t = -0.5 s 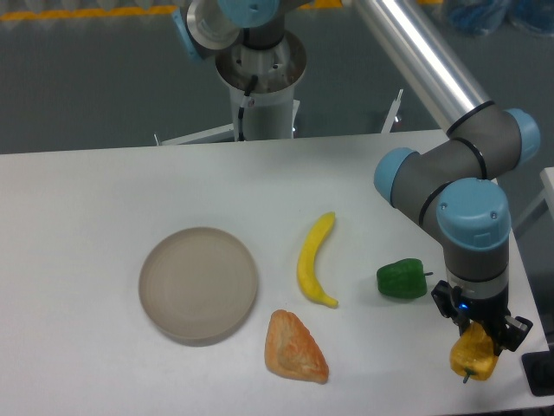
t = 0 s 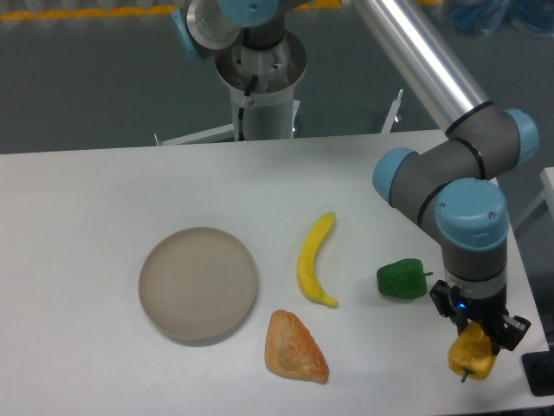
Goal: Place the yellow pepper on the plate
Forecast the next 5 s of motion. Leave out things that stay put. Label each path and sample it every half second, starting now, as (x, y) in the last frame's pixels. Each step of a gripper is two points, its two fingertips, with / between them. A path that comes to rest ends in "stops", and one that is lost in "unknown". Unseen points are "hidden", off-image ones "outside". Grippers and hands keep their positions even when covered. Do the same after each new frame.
yellow pepper: (472, 351) (459, 325) (447, 299) (388, 298) (337, 297) (320, 300) (318, 301) (315, 301) (273, 285) (223, 275) (206, 273)
gripper: (494, 351)/(472, 339) (492, 338)/(469, 326) (470, 299)/(448, 289) (401, 282)/(379, 275) (345, 293)/(323, 288) (332, 295)/(310, 290) (333, 297)/(311, 291) (333, 297)/(311, 292) (280, 275)/(260, 271) (223, 264)/(204, 261) (211, 273)/(194, 267)

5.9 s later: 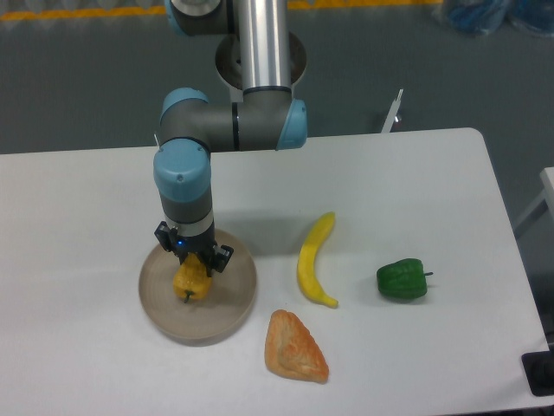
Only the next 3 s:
gripper: (208, 271)/(188, 263) (220, 276)/(177, 259) (259, 285)/(210, 273) (335, 268)/(284, 257) (363, 259)/(312, 246) (370, 257)/(320, 242) (375, 254)/(325, 239)

